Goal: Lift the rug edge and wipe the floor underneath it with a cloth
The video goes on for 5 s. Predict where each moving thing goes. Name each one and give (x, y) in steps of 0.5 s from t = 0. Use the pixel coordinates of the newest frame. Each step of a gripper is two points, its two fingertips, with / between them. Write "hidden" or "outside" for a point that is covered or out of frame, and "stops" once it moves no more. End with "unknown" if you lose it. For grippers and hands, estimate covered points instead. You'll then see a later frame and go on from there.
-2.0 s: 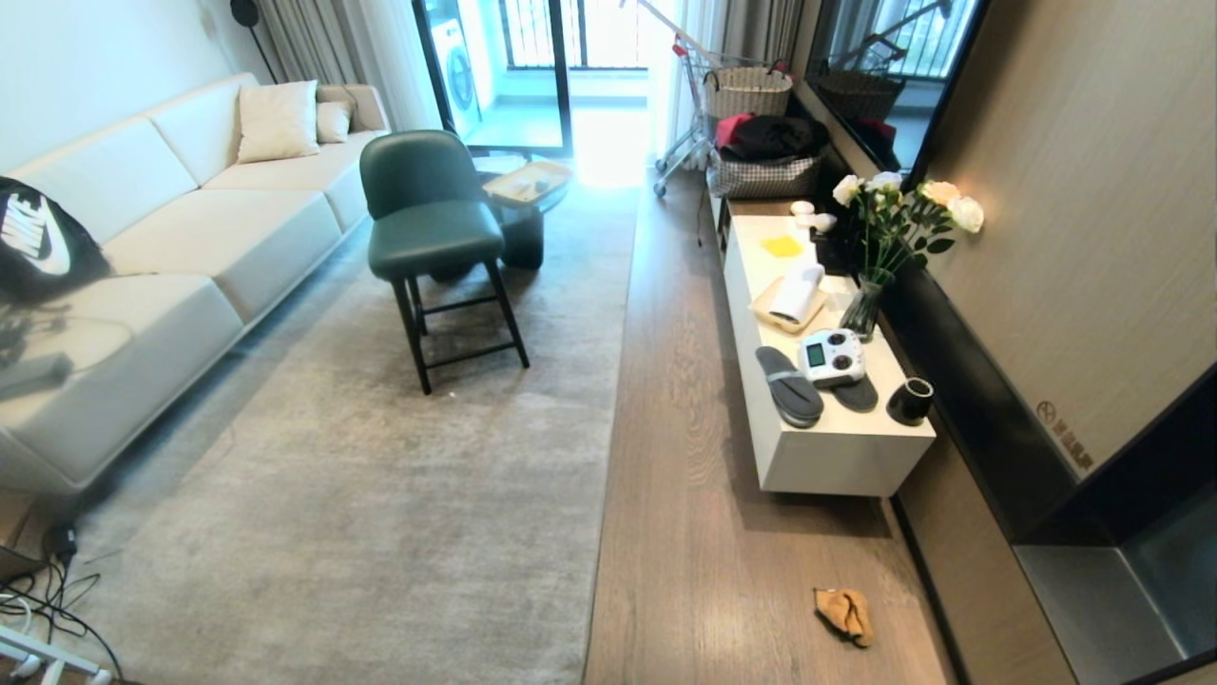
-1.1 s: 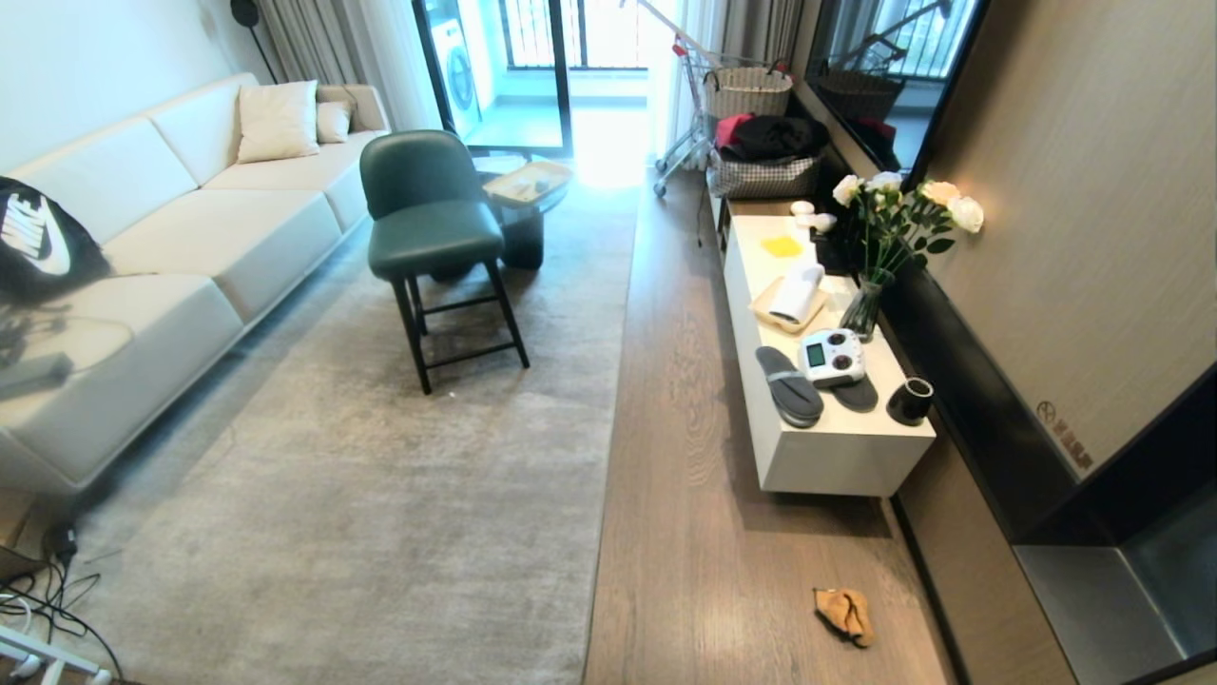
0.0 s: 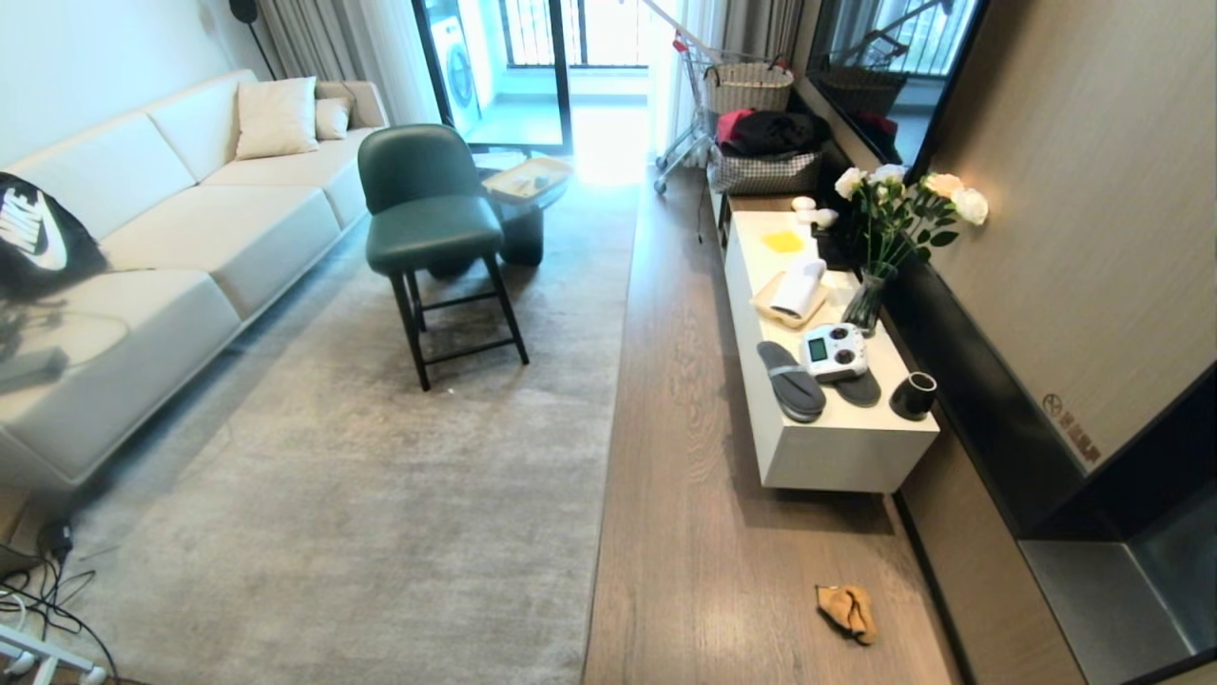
orange cloth: (844, 613) (850, 607) (855, 602) (862, 593) (872, 581) (884, 568) (896, 556) (905, 546) (907, 545) stops

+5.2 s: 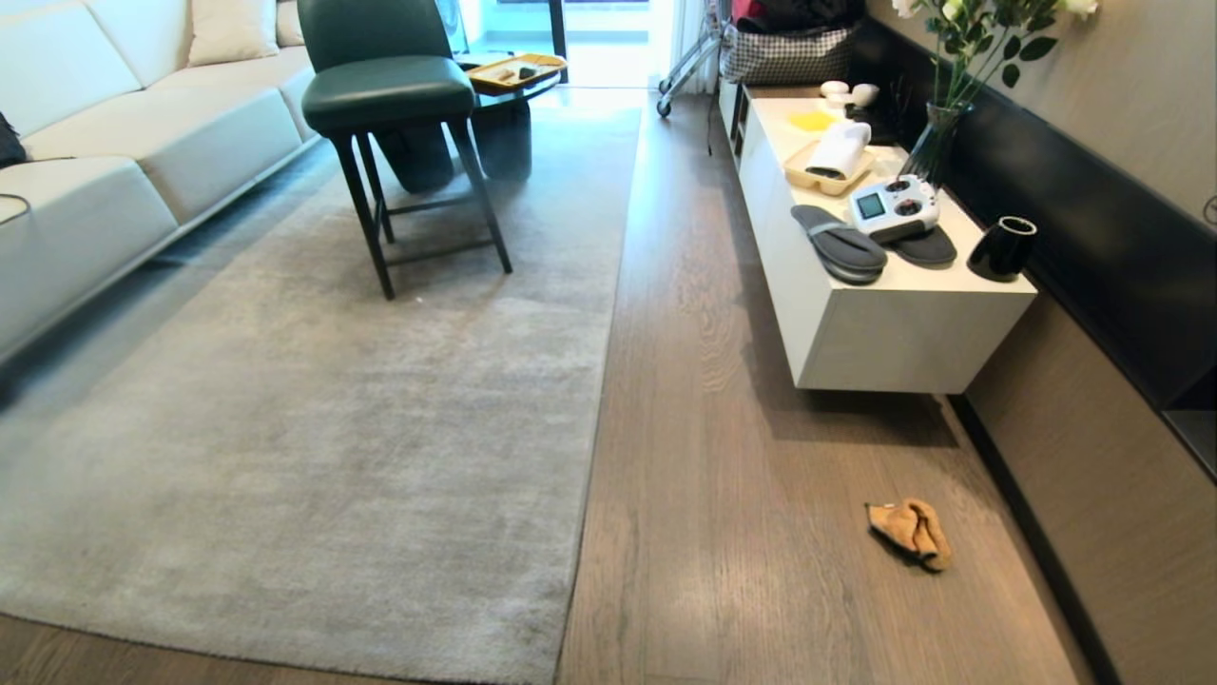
orange cloth: (911, 533) (917, 505) (924, 478) (938, 452) (956, 426) (977, 400) (997, 375) (1028, 349) (1067, 323) (1108, 303) (1148, 286)

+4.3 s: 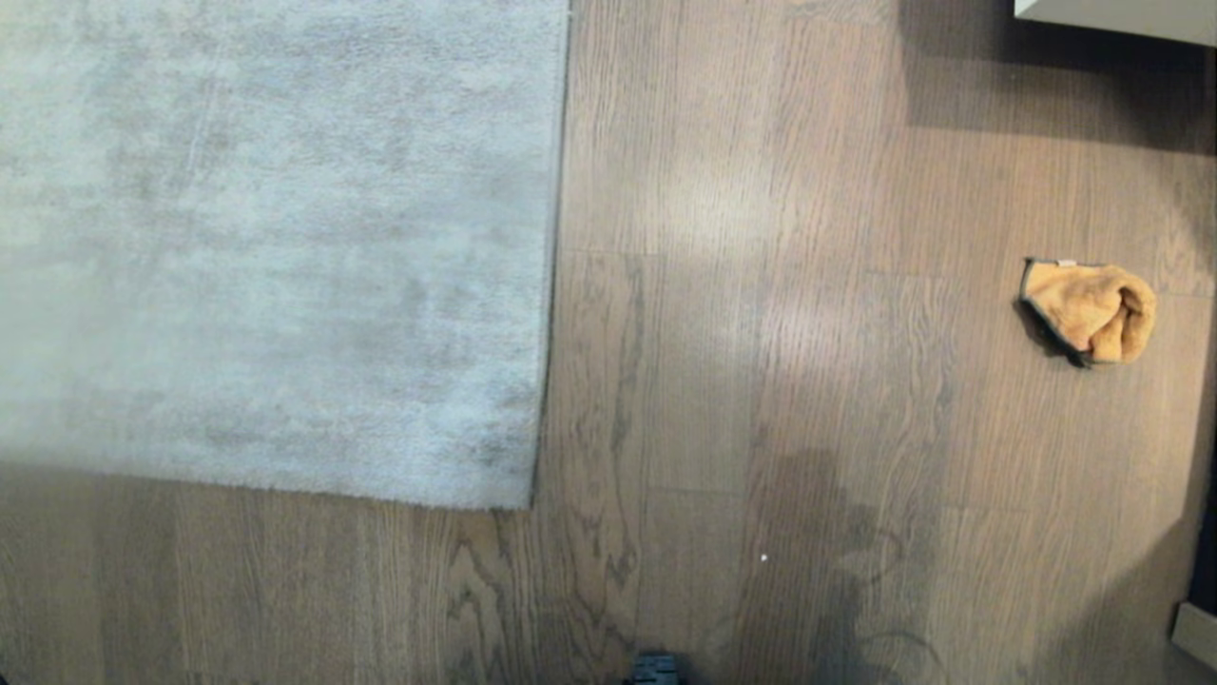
orange cloth: (1090, 310) (1130, 294) (1169, 277) (1196, 266) stops

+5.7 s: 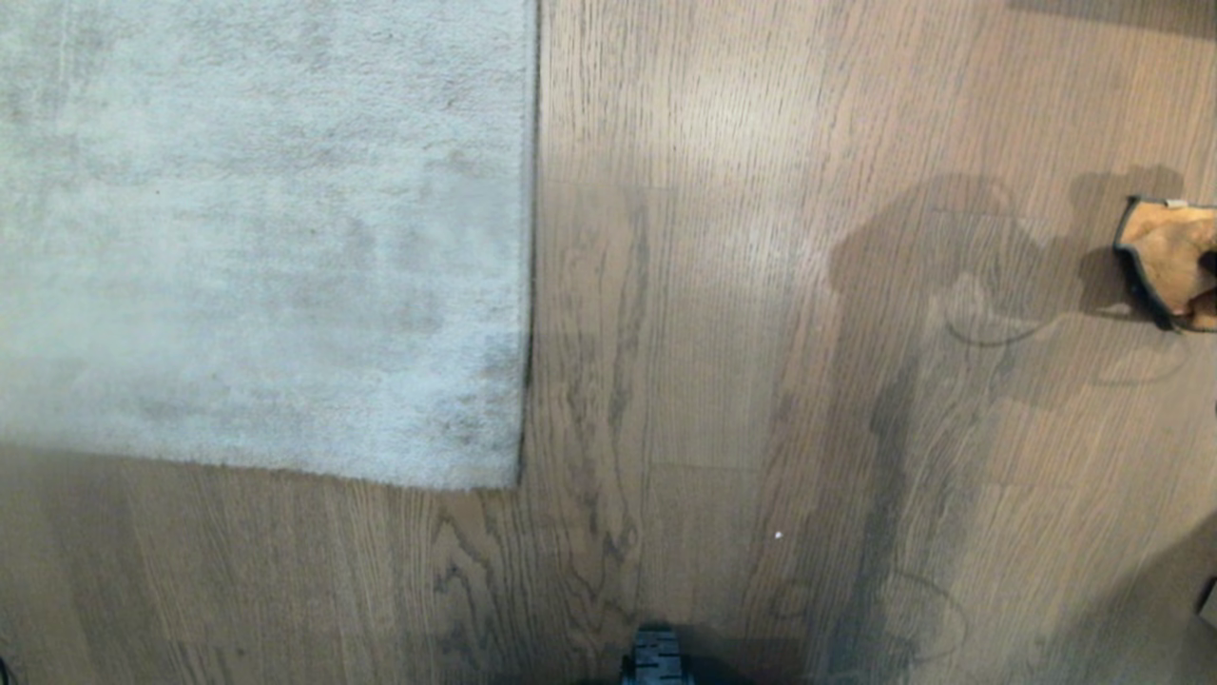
orange cloth: (1196, 266) (1196, 266) (1196, 266) (1191, 266) (1183, 265) (1178, 266) (1176, 270) (1154, 333) (1137, 423) (1139, 534) (1156, 617)
robot's right gripper: outside outside (1203, 260)/outside (1214, 282)/outside outside outside outside outside (1194, 443)/(1202, 442) (1211, 576)/outside outside

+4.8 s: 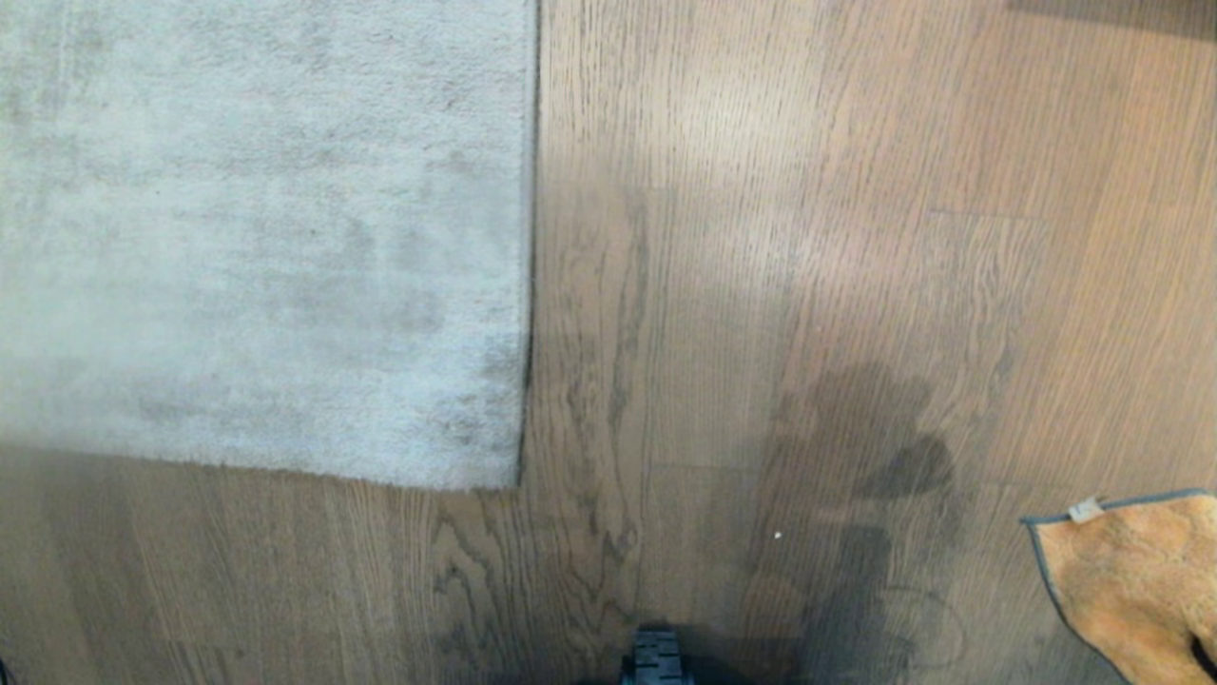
orange cloth: (1147, 597) (1170, 647) (1189, 664) stops

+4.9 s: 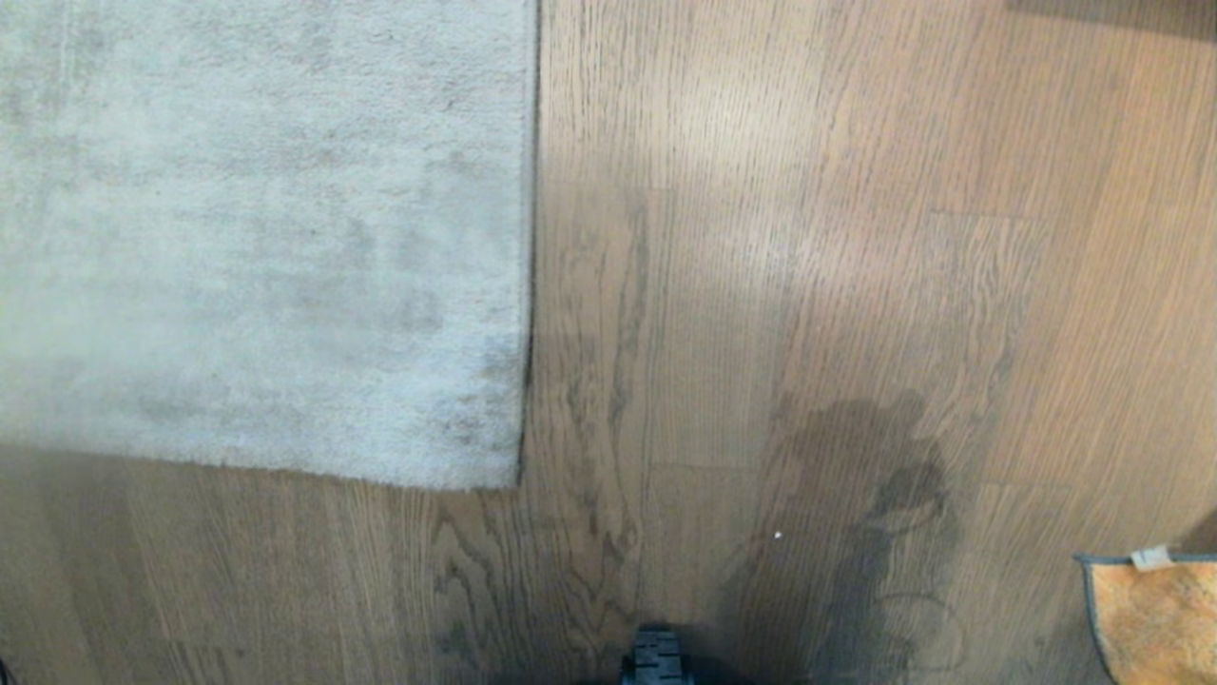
robot's left gripper: outside (196, 606)/(199, 606) (331, 453)/(334, 453) (469, 389)/(471, 389) (529, 397)/(552, 400) (521, 396)/(593, 407) (504, 396)/(593, 418) (471, 379)/(562, 415) (445, 367)/(534, 411) (454, 350)/(538, 395) (447, 336)/(525, 385)

